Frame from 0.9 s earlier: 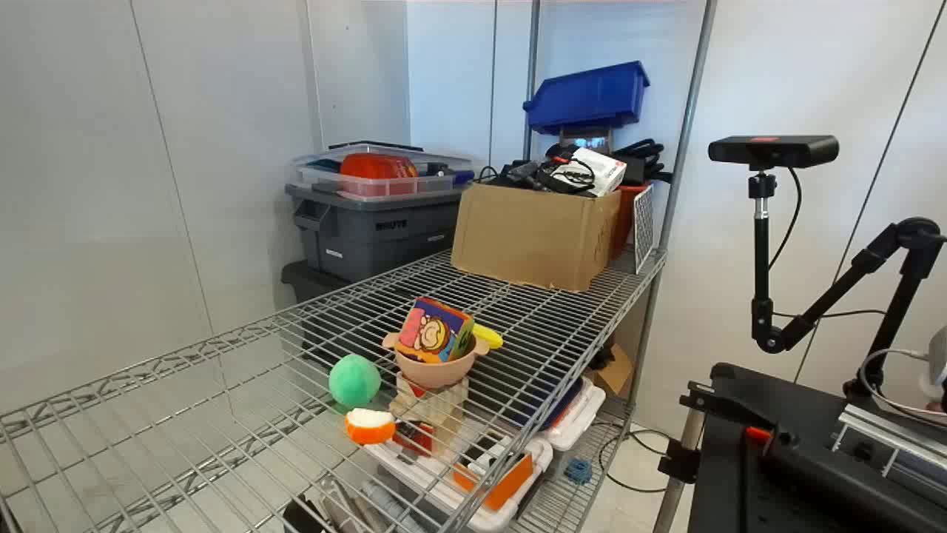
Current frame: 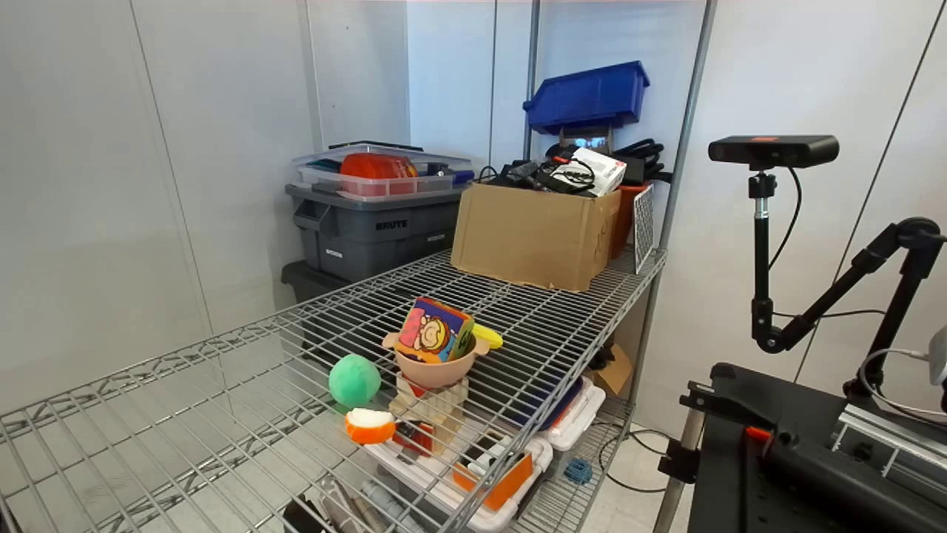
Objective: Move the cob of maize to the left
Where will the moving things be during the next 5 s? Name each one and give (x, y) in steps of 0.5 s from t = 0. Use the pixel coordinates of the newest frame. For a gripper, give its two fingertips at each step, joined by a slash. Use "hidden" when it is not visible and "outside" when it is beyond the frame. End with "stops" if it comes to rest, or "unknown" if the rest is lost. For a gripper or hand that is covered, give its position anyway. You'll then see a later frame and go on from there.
yellow toy maize cob: (482, 335) (482, 335) (482, 335) (482, 335) (482, 335) (482, 335) (480, 333) (478, 333) (471, 331) (471, 273) (401, 238)
gripper: outside outside (707, 95)/(699, 63) (564, 185)/(528, 171) (529, 247)/(489, 245) (513, 294)/(471, 300) (482, 329)/(437, 340) (484, 333)/(450, 343) (471, 333)/(456, 338) (477, 276)/(463, 279) (412, 234)/(394, 236)

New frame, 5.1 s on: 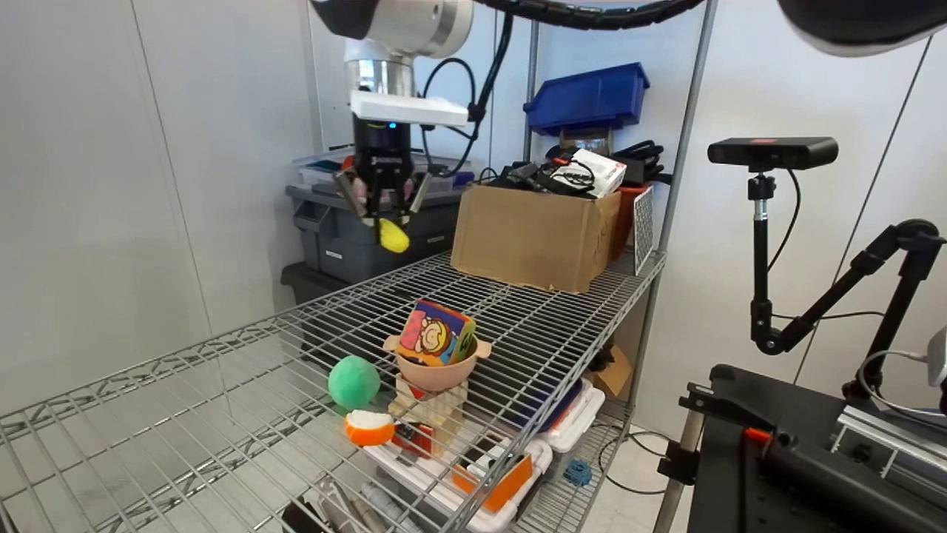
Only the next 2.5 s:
yellow toy maize cob: (391, 234) (327, 365) (315, 456) (318, 492) (321, 496) (332, 485)
gripper: (397, 240)/(379, 242) (320, 345)/(295, 356) (328, 473)/(306, 497) (354, 471)/(308, 524) (356, 469)/(307, 524) (377, 454)/(332, 510)

